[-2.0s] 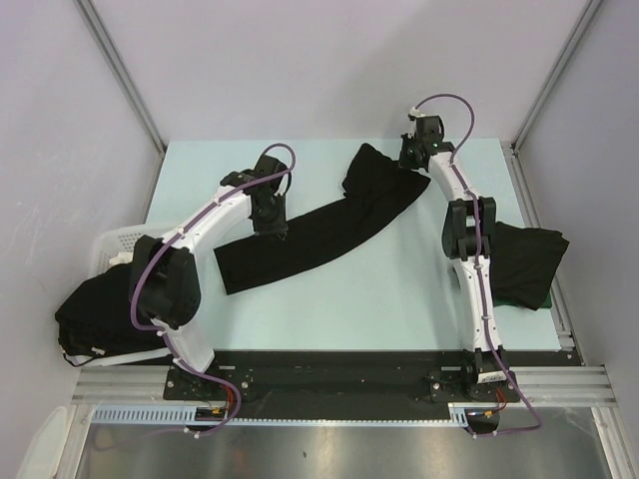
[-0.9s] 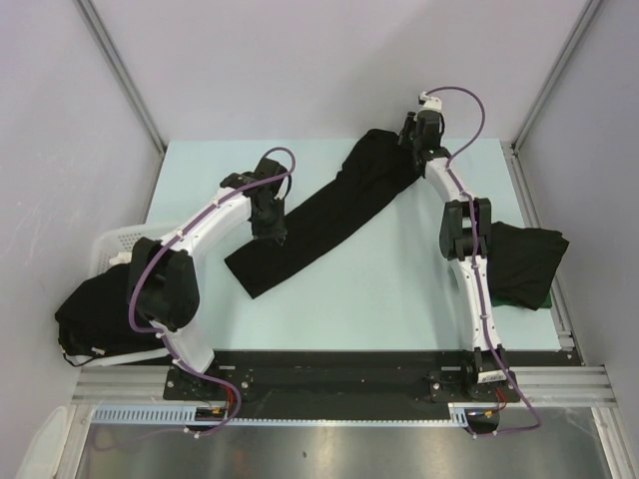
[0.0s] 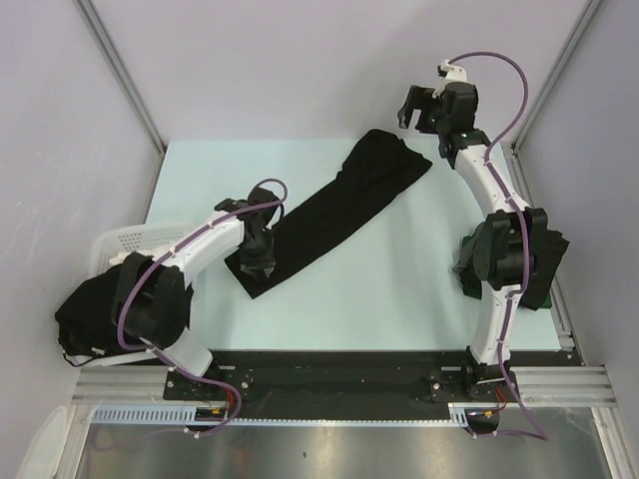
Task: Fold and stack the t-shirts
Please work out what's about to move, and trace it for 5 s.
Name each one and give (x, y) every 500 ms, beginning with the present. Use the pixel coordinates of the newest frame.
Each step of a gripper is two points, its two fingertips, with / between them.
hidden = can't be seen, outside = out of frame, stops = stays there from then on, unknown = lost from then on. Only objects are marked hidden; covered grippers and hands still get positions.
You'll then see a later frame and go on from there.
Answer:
black t-shirt: (332, 214) (332, 214) (332, 214) (332, 214) (332, 214) (332, 214) (334, 214) (346, 216) (353, 224) (360, 234) (363, 238)
robot's left gripper: (257, 275)/(267, 274) (253, 289)/(263, 289) (253, 288)/(264, 288) (250, 289)/(260, 289) (256, 295)/(263, 295) (260, 295)/(262, 296) (269, 293)/(269, 293) (325, 290)/(325, 290) (343, 307)/(343, 307) (358, 334)/(358, 334) (372, 330)/(374, 332)
robot's right gripper: (400, 115)/(430, 117) (408, 137)/(436, 141) (417, 132)/(446, 137) (416, 135)/(445, 140) (421, 133)/(449, 140) (421, 134)/(448, 140) (421, 134)/(448, 140) (422, 134)/(450, 140) (432, 131)/(459, 139) (429, 127)/(456, 135) (424, 133)/(451, 141)

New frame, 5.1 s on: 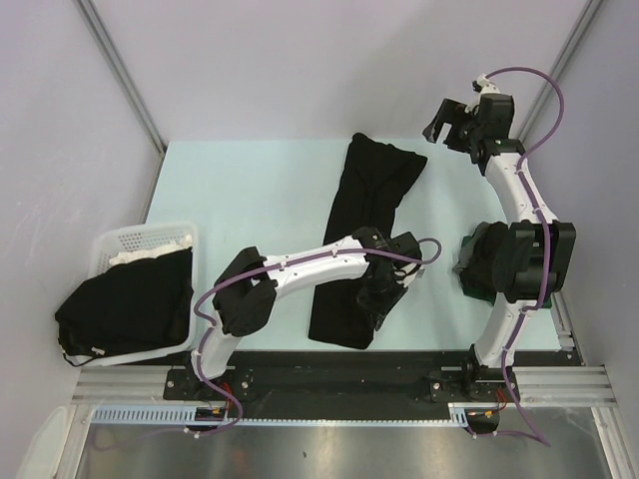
robot's left gripper: (375, 326)/(378, 329) (330, 260)/(333, 262) (284, 242)/(284, 242) (271, 236)/(300, 242) (264, 244)/(294, 250) (254, 248)/(285, 254) (253, 250)/(283, 256) (252, 252)/(283, 259) (255, 255)/(285, 262) stops
robot's right gripper: (424, 132)/(452, 140) (396, 170)/(428, 170) (395, 203)/(434, 204) (364, 259)/(403, 252) (346, 293)/(379, 282) (339, 307)/(370, 296) (344, 319)/(368, 309) (358, 320)/(358, 320) (362, 321)/(362, 321) (374, 314)/(374, 314) (373, 334)/(375, 334)

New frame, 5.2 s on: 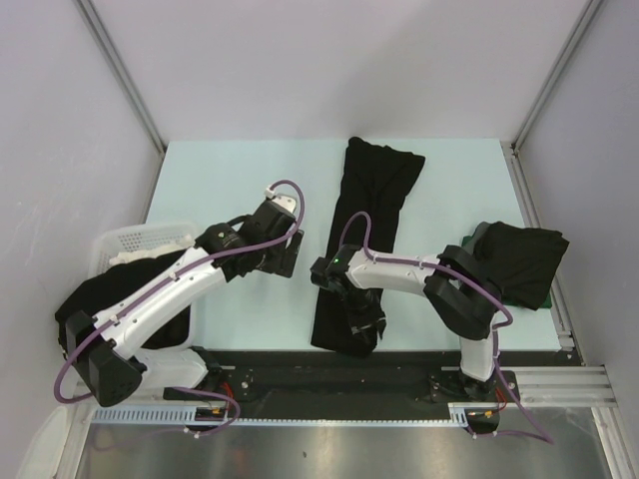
robot's left gripper: (258, 255)/(287, 264) (257, 256)/(286, 265) (256, 257)/(285, 266) (250, 266)/(281, 273) (248, 271)/(279, 277) (246, 274)/(278, 280) (244, 280)/(276, 285) (245, 280)/(276, 285) (245, 281)/(277, 286) (248, 281)/(279, 286) (252, 280)/(282, 286)
robot's right gripper: (370, 341)/(380, 337) (374, 321)/(394, 317) (358, 232)/(376, 228) (368, 188)/(384, 184) (355, 185)/(372, 179) (353, 184)/(369, 178) (352, 177)/(368, 171) (355, 177)/(368, 173) (366, 174)/(366, 174) (383, 179)/(383, 179) (404, 171)/(404, 171)

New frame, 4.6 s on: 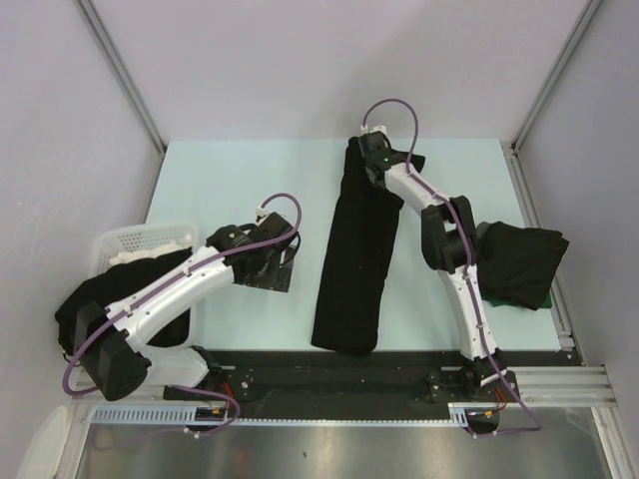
robot's left gripper: (248, 281)/(280, 286) (252, 279)/(283, 286) (256, 278)/(287, 286) (262, 277)/(292, 284) (271, 292)/(299, 299) (294, 317)/(318, 327) (294, 336)/(317, 347) (301, 337)/(323, 347) (314, 335)/(331, 342) (305, 339)/(318, 345) (308, 336)/(320, 344)
robot's right gripper: (388, 178)/(388, 178) (405, 173)/(405, 173) (409, 184)/(421, 181) (412, 186)/(428, 185) (401, 221)/(419, 221) (405, 229)/(424, 230) (409, 229)/(428, 231) (412, 229)/(431, 231) (414, 230)/(434, 231) (411, 237)/(430, 238) (402, 251)/(422, 253)

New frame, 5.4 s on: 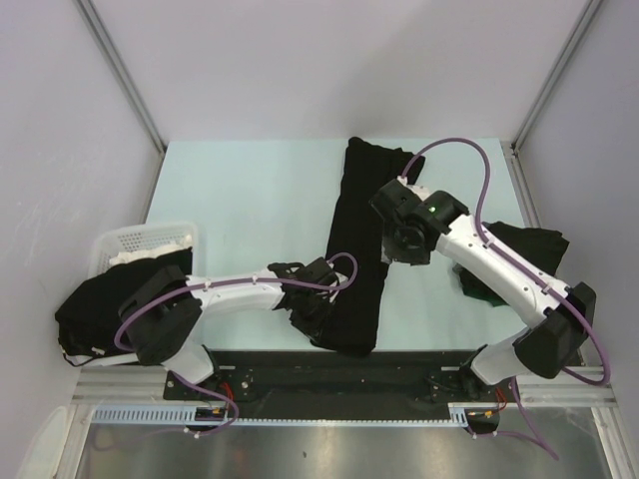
black t-shirt: (364, 244) (364, 244) (364, 244) (364, 244) (364, 244) (364, 244) (364, 244) (364, 244) (364, 244) (366, 239) (371, 226)
robot's left gripper: (315, 338)/(317, 339) (316, 339)/(316, 339) (317, 336)/(317, 336) (316, 336)/(316, 336) (316, 335)/(316, 335) (316, 334)/(316, 334) (316, 334)/(316, 334) (316, 334)/(316, 334) (315, 335)/(315, 335) (320, 320)/(320, 320) (326, 291)/(326, 291)
robot's right gripper: (391, 260)/(411, 262) (380, 283)/(399, 283) (378, 306)/(398, 308) (383, 314)/(402, 321) (366, 325)/(384, 333) (367, 331)/(385, 342) (369, 335)/(386, 346) (362, 334)/(374, 343) (365, 339)/(365, 339) (373, 328)/(373, 328) (384, 301)/(384, 301)

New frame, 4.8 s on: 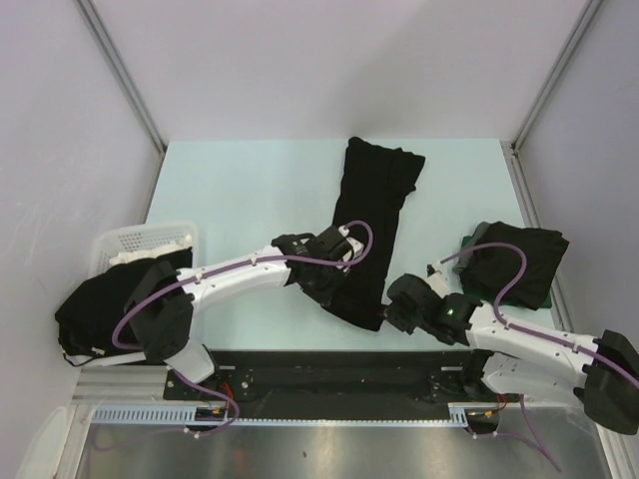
black t-shirt: (369, 233) (372, 218) (372, 212) (372, 209) (373, 206) (373, 203) stops
robot's left gripper: (326, 301)/(326, 301) (328, 274)/(328, 274) (332, 249)/(332, 249) (335, 228)/(335, 228) (340, 220)/(340, 220) (341, 203)/(341, 203) (346, 201)/(346, 201) (343, 200)/(345, 201) (324, 195)/(336, 198) (316, 212)/(327, 215) (310, 215)/(321, 218)
robot's right gripper: (382, 314)/(382, 314) (385, 276)/(385, 276) (385, 252)/(385, 252) (389, 234)/(389, 234) (394, 225)/(394, 225) (395, 209)/(395, 209) (399, 199)/(399, 199) (396, 202)/(396, 202) (398, 199)/(412, 205) (393, 188)/(409, 194) (385, 202)/(402, 207)

